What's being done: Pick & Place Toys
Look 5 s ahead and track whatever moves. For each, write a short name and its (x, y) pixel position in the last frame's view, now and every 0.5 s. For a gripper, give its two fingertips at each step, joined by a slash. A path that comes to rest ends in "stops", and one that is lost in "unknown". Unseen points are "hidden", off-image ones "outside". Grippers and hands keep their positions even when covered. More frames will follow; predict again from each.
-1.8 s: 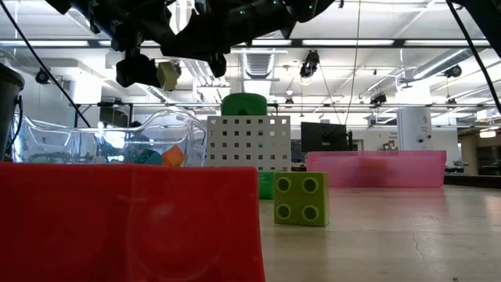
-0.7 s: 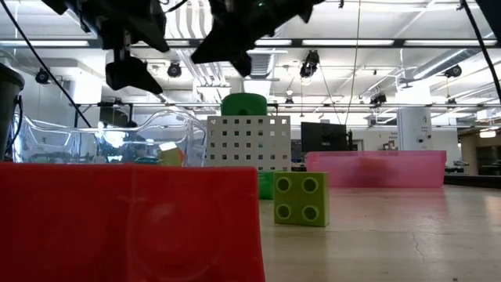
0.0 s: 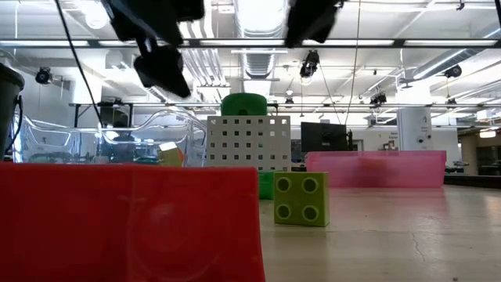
pale yellow-green block: (170, 159) (177, 160) (180, 160) hidden (180, 160) hidden hidden hidden (180, 160) stops
robot's left gripper: (186, 94)/(176, 44) (172, 155)/(168, 137) (200, 114)/(194, 90) (214, 136)/(169, 137) (228, 158)/(178, 151) (229, 173)/(171, 182) (222, 195)/(187, 210) (231, 195)/(223, 198) (220, 175)/(213, 174) (201, 41)/(204, 37) (175, 101)/(180, 100)
robot's right gripper: (285, 44)/(285, 44) (386, 86)/(386, 86) (382, 102)/(382, 102) (381, 104)/(381, 104) (381, 104)/(381, 105) (381, 104)/(380, 105) (380, 105)/(380, 105) (381, 105)/(380, 105) (382, 105)/(382, 105) (381, 104)/(381, 104) (374, 99)/(374, 99)

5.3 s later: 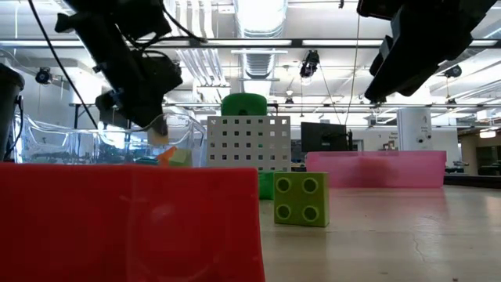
tan wooden block: (158, 136) (158, 142) (157, 147) (159, 150) (162, 157) (164, 163) stops
robot's left gripper: (161, 133)/(166, 133) (160, 145)/(164, 145) (161, 146)/(165, 146) (160, 146)/(166, 146) (163, 144)/(177, 142) (190, 103)/(199, 95) (216, 90)/(213, 84) (236, 127)/(233, 133) (229, 123)/(228, 138) (228, 123)/(228, 140) (245, 150)/(241, 182)
robot's right gripper: (369, 98)/(369, 99) (360, 96)/(360, 96) (353, 93)/(353, 93) (350, 93)/(350, 93) (350, 94)/(350, 94) (351, 95)/(351, 95) (351, 94)/(351, 95) (342, 89)/(342, 90) (327, 48)/(327, 48) (360, 65)/(360, 65) (365, 55)/(365, 55)

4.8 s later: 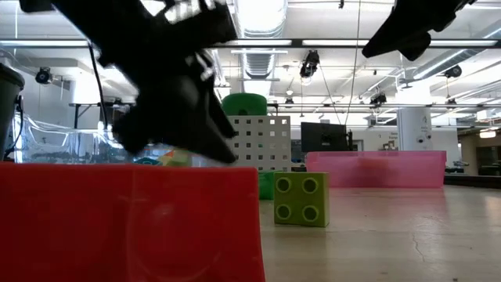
blue block: hidden hidden hidden hidden (228, 170) (222, 161) (205, 116) (188, 72) (182, 97) (177, 122) (175, 137)
robot's left gripper: (233, 134)/(233, 157) (243, 152)/(238, 185) (236, 158)/(232, 190) (234, 161)/(231, 189) (233, 173)/(233, 180) (235, 168)/(235, 168) (232, 71)/(232, 71) (192, 71)/(192, 71) (179, 141)/(179, 141) (177, 146)/(177, 146) (177, 146)/(177, 146)
robot's right gripper: (365, 55)/(365, 55) (365, 55)/(365, 55) (365, 55)/(365, 55) (363, 52)/(363, 52) (363, 52)/(363, 52) (363, 52)/(363, 52) (357, 42)/(357, 42) stops

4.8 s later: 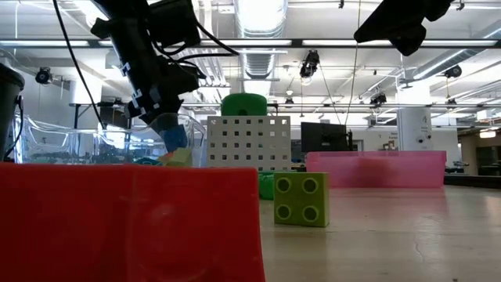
blue block: (174, 137) (178, 138) (180, 141) (176, 149) stops
red toy brick: (125, 229) (125, 229) (125, 229) (125, 229) (125, 229) (125, 229) (125, 229) (125, 229) (121, 228) (121, 226) (108, 225)
robot's left gripper: (177, 146)/(177, 146) (177, 146)/(178, 146) (182, 144)/(189, 142) (167, 148)/(178, 146) (169, 122)/(180, 117) (181, 57)/(174, 31) (151, 114)/(102, 70) (119, 168)/(56, 106) (120, 197)/(39, 160) (110, 217)/(22, 197) (108, 238)/(58, 252)

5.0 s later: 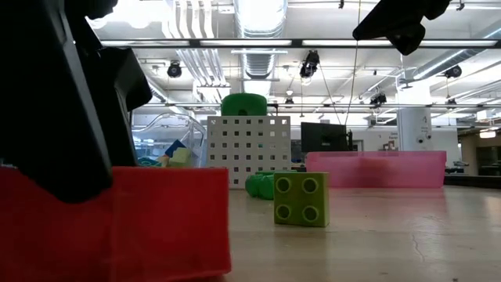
red toy brick: (108, 225) (131, 214) (147, 207) (155, 204) (143, 191) (155, 138) (175, 78) (164, 94) (153, 127) (144, 154) (145, 156)
robot's left gripper: (108, 238)/(58, 252) (140, 226)/(120, 238) (155, 219)/(137, 233) (155, 219)/(148, 226) (157, 210)/(150, 216) (161, 133)/(158, 134) (176, 77)/(177, 77) (165, 90)/(167, 90) (152, 131)/(153, 131) (144, 151)/(145, 152) (144, 152)/(145, 152)

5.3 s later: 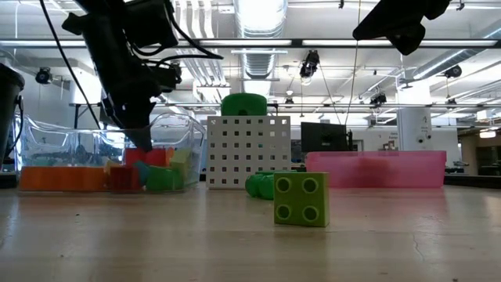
lime green four-stud brick: (301, 199) (301, 199) (301, 199) (301, 199) (301, 199) (301, 199) (301, 199) (301, 199) (300, 200) (286, 162) (272, 118)
robot's left gripper: (144, 151)/(148, 151) (146, 144)/(154, 143) (178, 94)/(173, 82) (215, 82)/(198, 60) (275, 132)/(258, 122) (291, 164)/(278, 164) (310, 200)/(300, 211) (316, 195)/(312, 199) (310, 200)/(309, 202) (300, 185)/(297, 183) (243, 113)/(237, 105)

